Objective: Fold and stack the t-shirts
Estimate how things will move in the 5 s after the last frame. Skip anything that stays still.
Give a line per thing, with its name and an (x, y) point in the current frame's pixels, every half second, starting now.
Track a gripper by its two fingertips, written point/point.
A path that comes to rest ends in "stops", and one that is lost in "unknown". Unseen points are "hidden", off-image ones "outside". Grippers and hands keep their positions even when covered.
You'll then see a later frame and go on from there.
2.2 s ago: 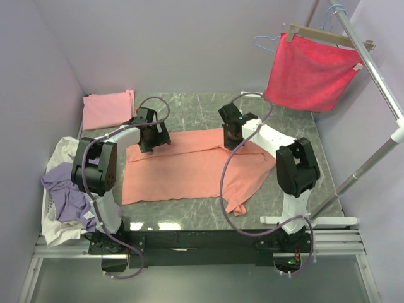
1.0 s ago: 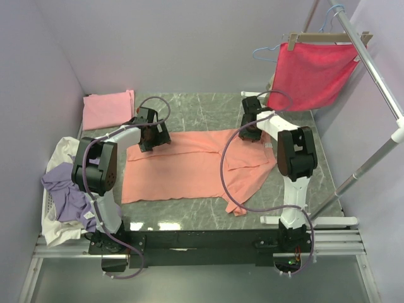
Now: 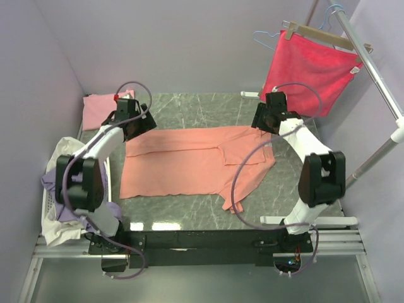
salmon t-shirt: (197, 163) (197, 163) (197, 163) (197, 163) (198, 164) (200, 167) (201, 171) (201, 171) (198, 168) (194, 165) (194, 165)
robot's left gripper: (137, 135)/(155, 126) (147, 181)/(165, 172) (142, 185)/(160, 174) (142, 185)/(160, 174) (141, 184)/(160, 174) (140, 185)/(159, 175) (144, 175)/(163, 168) (165, 150)/(183, 144) (150, 140)/(167, 133) stops
robot's right gripper: (255, 126)/(267, 130) (237, 174)/(249, 176) (233, 195)/(244, 198) (230, 197)/(240, 200) (239, 197)/(240, 197) (251, 208)/(257, 210) (256, 201)/(265, 205) (246, 182)/(257, 185) (246, 194)/(256, 197) (236, 182)/(246, 184) (238, 196)/(248, 197)

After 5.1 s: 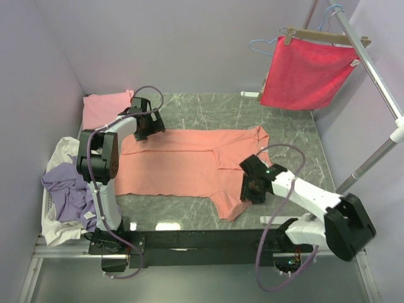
robot's left gripper: (147, 138)/(164, 131) (147, 138)/(164, 131) (143, 137)/(161, 130) (144, 152)/(162, 143) (139, 158)/(158, 149) (135, 171)/(154, 161) (135, 173)/(153, 163) (135, 175)/(154, 165) stops
robot's right gripper: (242, 200)/(251, 202) (252, 197)/(261, 200) (246, 216)/(254, 220) (239, 219)/(245, 224) (237, 215)/(243, 219) (245, 207)/(245, 207) (249, 193)/(249, 193) (235, 168)/(245, 169) (245, 179)/(254, 181) (252, 205)/(260, 208) (250, 212)/(259, 215)

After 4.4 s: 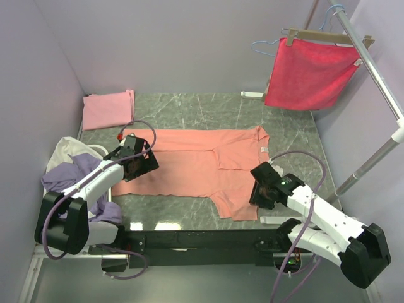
salmon t-shirt: (195, 167) (195, 167) (195, 167) (194, 166) (193, 164) (193, 163) (193, 163) (194, 163) (195, 158) stops
robot's left gripper: (136, 176)/(155, 167) (136, 176)/(155, 167) (136, 176)/(155, 167) (134, 179)/(153, 169) (134, 197)/(151, 182) (129, 199)/(141, 186) (132, 193)/(132, 193) (136, 176)/(136, 176) (134, 170)/(135, 170) (131, 161)/(133, 160) (125, 155)/(129, 154)
robot's right gripper: (251, 203)/(259, 205) (251, 212)/(260, 215) (249, 211)/(249, 211) (248, 201)/(248, 201) (240, 172)/(240, 172) (243, 171)/(243, 171) (247, 177)/(247, 177) (253, 176)/(253, 176) (255, 160)/(255, 160) (251, 150)/(251, 150) (252, 144)/(252, 144)

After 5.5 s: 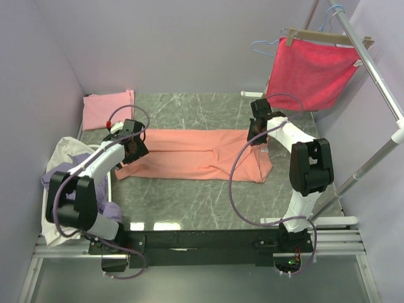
robot's left gripper: (122, 166)/(140, 155) (123, 176)/(138, 164) (125, 176)/(136, 165) (120, 170)/(130, 159) (122, 173)/(129, 165) (125, 169)/(125, 168) (117, 173)/(127, 163) (118, 173)/(122, 168) (119, 167)/(120, 166) (113, 157)/(118, 154) (114, 162)/(121, 158)

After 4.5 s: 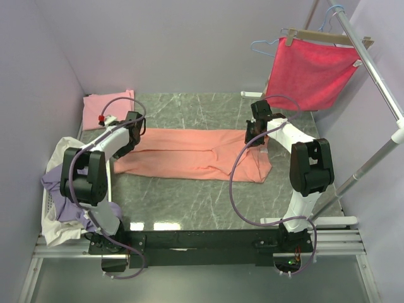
robot's left gripper: (113, 157)/(119, 153) (113, 161)/(120, 157) (122, 168)/(124, 168) (119, 170)/(128, 165) (122, 174)/(129, 170) (123, 168)/(123, 168) (122, 155)/(122, 155) (109, 162)/(127, 155) (120, 156)/(138, 147) (135, 158)/(154, 151) (135, 159)/(155, 152)
robot's right gripper: (247, 146)/(247, 146) (247, 146)/(247, 146) (248, 146)/(248, 146) (247, 146)/(247, 146) (247, 146)/(247, 146) (247, 146)/(247, 146) (247, 149)/(247, 149) (250, 148)/(250, 148) (252, 147)/(259, 149) (231, 167)/(236, 169) (222, 168)/(227, 170)

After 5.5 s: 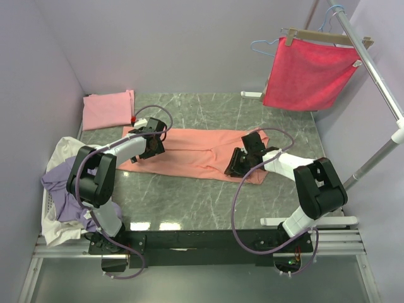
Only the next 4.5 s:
salmon t-shirt: (195, 153) (195, 153) (195, 153) (195, 153) (195, 153) (195, 153) (195, 153) (195, 153) (196, 153) (203, 157)
robot's left gripper: (135, 159)/(155, 152) (136, 159)/(155, 153) (136, 157)/(155, 150) (135, 157)/(155, 151) (136, 154)/(156, 147) (137, 153)/(157, 146) (138, 153)/(158, 147) (143, 137)/(162, 132) (147, 152)/(166, 146) (163, 174)/(183, 171)
robot's right gripper: (225, 173)/(230, 175) (226, 171)/(228, 172) (226, 160)/(226, 160) (221, 143)/(226, 144) (231, 135)/(239, 136) (231, 152)/(238, 154) (234, 140)/(241, 142) (241, 144)/(249, 146) (234, 140)/(242, 142) (214, 124)/(221, 126)

